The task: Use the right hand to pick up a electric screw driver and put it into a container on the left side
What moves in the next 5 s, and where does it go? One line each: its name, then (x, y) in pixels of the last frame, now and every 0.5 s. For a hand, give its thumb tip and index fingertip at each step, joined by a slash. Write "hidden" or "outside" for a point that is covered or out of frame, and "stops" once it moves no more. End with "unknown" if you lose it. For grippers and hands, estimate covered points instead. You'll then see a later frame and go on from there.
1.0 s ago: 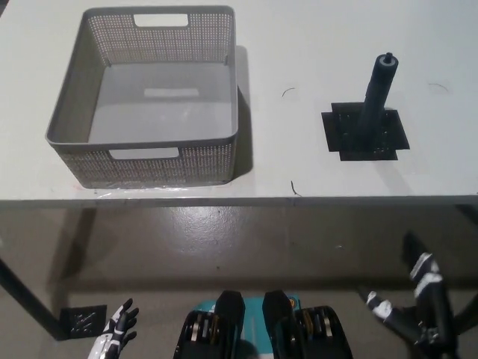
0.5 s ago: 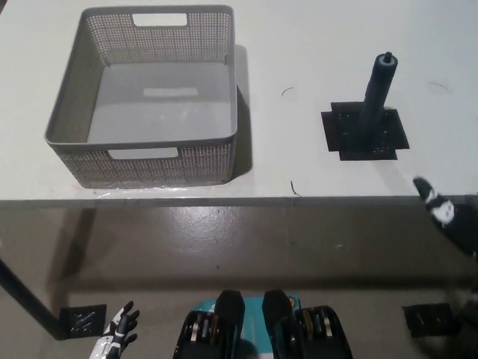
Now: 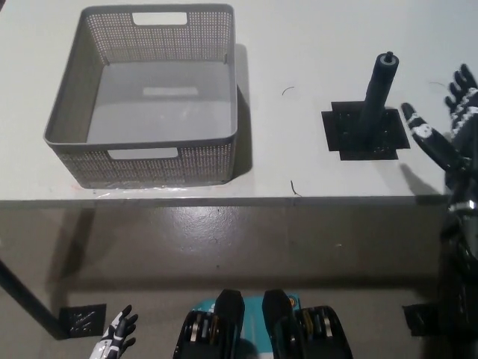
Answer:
dark cylindrical electric screwdriver: (376, 98) (376, 98) (376, 98) (377, 97) (389, 90) (393, 80) (362, 25) (285, 4) (202, 2) (191, 42) (199, 79)
left robot hand: (134, 340)/(130, 305) (135, 342)/(131, 307) (135, 344)/(131, 310) (138, 349)/(135, 314) (142, 349)/(138, 315) (142, 351)/(139, 316) (142, 357)/(139, 322) (144, 358)/(140, 342) (150, 358)/(149, 352) (156, 358)/(157, 356) (161, 358)/(163, 356)
right robot hand: (404, 105)/(463, 65) (384, 101)/(423, 72) (359, 97)/(401, 74) (355, 87)/(392, 75) (368, 85)/(384, 74) (372, 82)/(378, 66) (338, 38)/(345, 13) (263, 10)/(260, 0) (173, 0)/(180, 0) (174, 49)/(183, 25) (183, 81)/(196, 48)

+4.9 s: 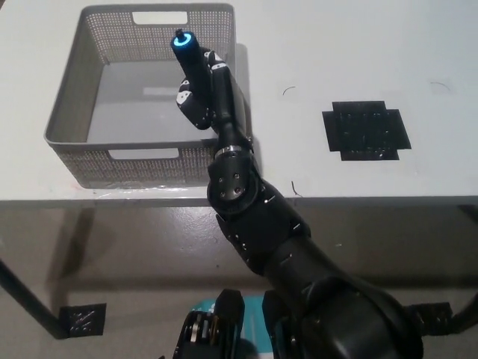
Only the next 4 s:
dark cylindrical electric screwdriver: (196, 74) (208, 96) (204, 109) (208, 112) stops
left robot hand: (161, 358)/(163, 357) (163, 358)/(165, 354) (162, 358)/(164, 353) (161, 358)/(161, 349) (161, 358)/(161, 348) (157, 358)/(156, 340) (150, 358)/(147, 328) (136, 351)/(133, 317) (131, 351)/(128, 317)
right robot hand: (185, 82)/(194, 51) (175, 77)/(202, 36) (165, 87)/(201, 34) (199, 39)/(255, 7) (289, 83)/(358, 15) (362, 183)/(421, 107) (378, 292)/(411, 249) (368, 327)/(400, 293) (355, 335)/(385, 295)

